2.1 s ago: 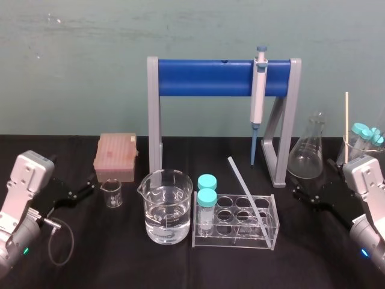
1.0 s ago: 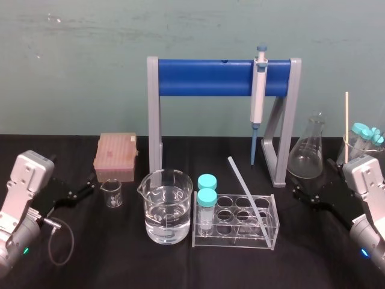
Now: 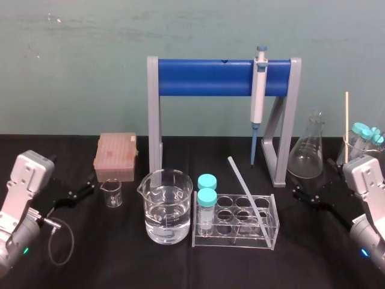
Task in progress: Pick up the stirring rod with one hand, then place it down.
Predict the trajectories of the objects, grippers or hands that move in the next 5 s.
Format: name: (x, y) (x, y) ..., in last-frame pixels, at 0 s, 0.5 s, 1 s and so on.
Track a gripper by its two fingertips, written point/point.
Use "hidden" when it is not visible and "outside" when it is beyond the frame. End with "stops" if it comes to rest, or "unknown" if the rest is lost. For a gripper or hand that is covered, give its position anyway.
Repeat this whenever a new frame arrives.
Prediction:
translucent white stirring rod: (250, 202) (250, 202) (250, 202) (250, 202) (250, 202) (250, 202) (250, 201) (253, 199) (261, 167) (269, 134) (276, 120)
robot's right gripper: (292, 180)/(325, 164) (282, 174)/(314, 154) (252, 172)/(279, 148) (229, 176)/(252, 153) (225, 185)/(246, 164) (225, 185)/(246, 164) (228, 180)/(242, 167) (235, 176)/(239, 172) (238, 171)/(240, 169) (248, 105)/(250, 103) (272, 110)/(274, 108)

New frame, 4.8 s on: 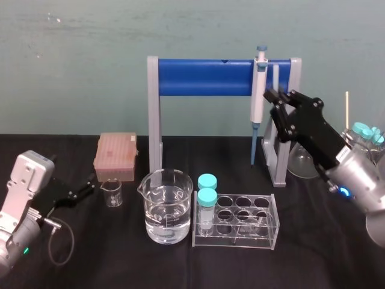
translucent white stirring rod: (274, 115) (278, 128) (281, 141) stops
robot's right gripper: (268, 93)/(271, 91) (276, 122)/(279, 120) stops

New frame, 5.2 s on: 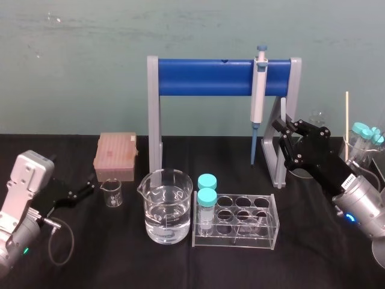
translucent white stirring rod: (282, 143) (279, 144) (269, 154) (262, 168) (257, 179) (254, 188) (252, 193) (251, 197) (250, 201) stops
robot's right gripper: (275, 120)/(278, 118) (273, 120)/(275, 118) (261, 130)/(263, 128) (252, 146)/(254, 144) (247, 157)/(249, 154) (241, 168)/(243, 166) (238, 172)/(240, 169) (238, 171)/(241, 168) (231, 175)/(243, 161) (227, 181)/(248, 156) (233, 167)/(256, 141)

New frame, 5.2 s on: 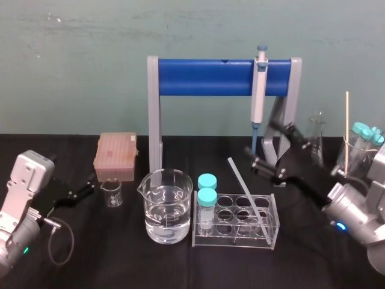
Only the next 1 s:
robot's right gripper: (244, 149)/(270, 122) (296, 149)/(324, 146) (295, 170)/(323, 169)

